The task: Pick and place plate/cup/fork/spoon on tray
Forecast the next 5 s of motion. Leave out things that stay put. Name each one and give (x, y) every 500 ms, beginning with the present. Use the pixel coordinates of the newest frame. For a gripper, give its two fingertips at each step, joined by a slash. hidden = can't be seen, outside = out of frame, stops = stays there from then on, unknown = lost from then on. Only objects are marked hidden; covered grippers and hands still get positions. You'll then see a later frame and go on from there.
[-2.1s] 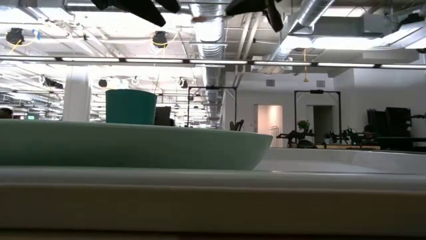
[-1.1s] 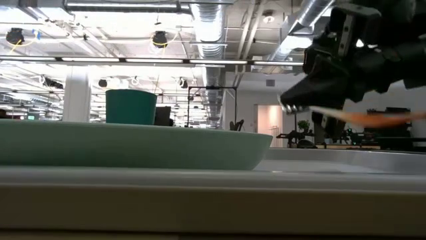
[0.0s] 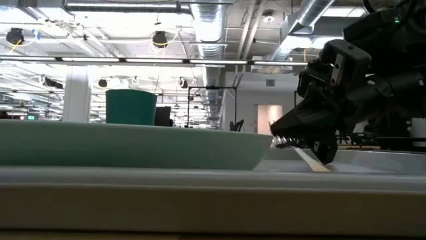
metal fork with orange handle: (298, 151) (294, 152) (289, 154) (282, 161) stops
robot's right gripper: (275, 132)/(275, 136) (274, 128)/(274, 143) (276, 123)/(276, 143) (265, 140)/(268, 156) (261, 142)/(265, 156) (262, 104)/(265, 119) (281, 66)/(281, 86) stops

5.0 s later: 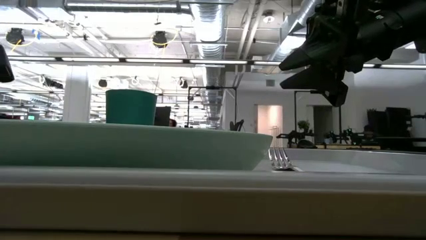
metal spoon with orange handle: hidden hidden (43, 48) (92, 4) (132, 4) (116, 1) (130, 3) (152, 17) (181, 36) (240, 78) (299, 119)
robot's left gripper: outside outside (57, 28)/(57, 28) (153, 3)/(153, 3) outside outside outside outside (176, 3)/outside outside outside
robot's right gripper: (281, 66)/(282, 86) (280, 67)/(282, 87) (268, 37)/(269, 60) outside/(223, 20) outside/(192, 6) outside/(187, 6) outside/(185, 0) outside (199, 25)/(199, 26) (304, 44)/(304, 44) (326, 122)/(326, 122)

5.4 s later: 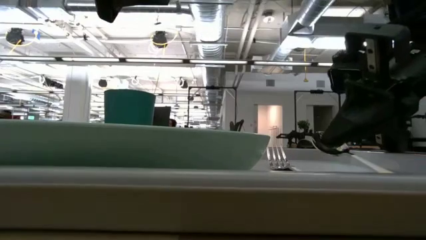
metal spoon with orange handle: (346, 153) (349, 154) (344, 157) (333, 163) stops
robot's left gripper: outside outside outside (169, 1)/outside outside outside outside (94, 28)/outside (100, 38)/(77, 13) (106, 53)/(88, 33) (112, 59)/(98, 42)
robot's right gripper: (325, 140)/(325, 140) (327, 140)/(328, 145) (324, 136)/(328, 147) (316, 129)/(322, 146) outside/(307, 21) outside outside outside/(347, 13) (358, 26)/(345, 39) (345, 52)/(337, 62) (346, 53)/(337, 62)

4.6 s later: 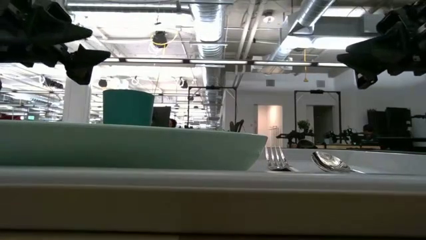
robot's left gripper: (108, 54)/(91, 35) (112, 59)/(98, 42) (112, 59)/(99, 42) (112, 59)/(99, 42) (112, 59)/(99, 42) (112, 59)/(99, 42) (112, 59)/(98, 42) (112, 59)/(99, 42) (112, 59)/(98, 42) (113, 62)/(99, 46) (113, 63)/(99, 46)

